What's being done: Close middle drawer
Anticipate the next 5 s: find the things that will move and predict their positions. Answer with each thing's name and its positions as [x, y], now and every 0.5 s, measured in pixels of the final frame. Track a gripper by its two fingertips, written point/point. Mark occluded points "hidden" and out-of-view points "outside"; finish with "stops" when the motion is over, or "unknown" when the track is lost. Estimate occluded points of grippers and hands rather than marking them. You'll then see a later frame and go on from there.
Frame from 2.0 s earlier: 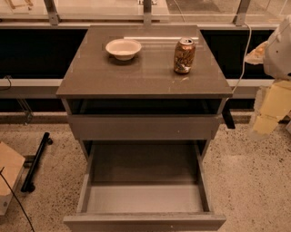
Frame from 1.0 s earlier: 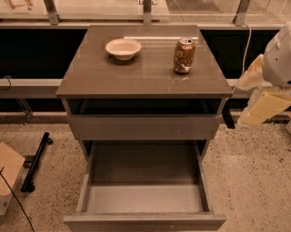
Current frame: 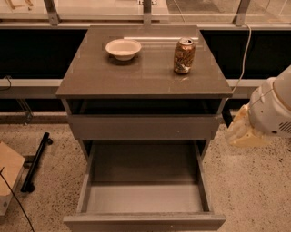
robot gripper: [226, 135]/[229, 142] [222, 151]/[224, 158] [220, 156]/[222, 162] [216, 163]/[218, 169] [212, 177]/[215, 183] [211, 190]/[213, 197] [211, 203]/[213, 209] [210, 210]/[213, 216] [208, 215]/[210, 221] [207, 221]/[208, 227] [204, 224]/[206, 230]

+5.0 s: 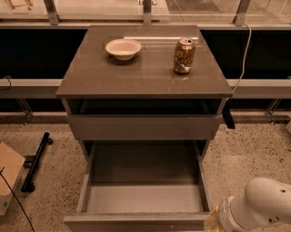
gray drawer: [145, 187] [145, 187] [145, 187] [145, 184] [145, 177] [145, 174] [145, 173] [145, 169] [145, 165] [145, 157] [145, 154]
robot gripper: [204, 224]/[206, 230] [203, 225]/[205, 230] [203, 226]/[205, 230] [201, 224]/[203, 229] [197, 217]/[199, 222] [197, 218]/[199, 222] [193, 213]/[194, 217] [188, 206]/[189, 210] [183, 198]/[184, 202] [179, 189]/[180, 193] [175, 179]/[176, 182]

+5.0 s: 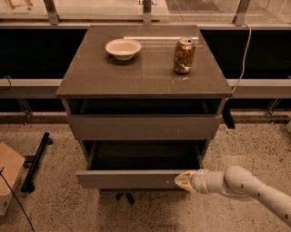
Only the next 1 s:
robot gripper: [175, 179]/[176, 182] [173, 176]/[174, 180] [170, 171]/[170, 174]

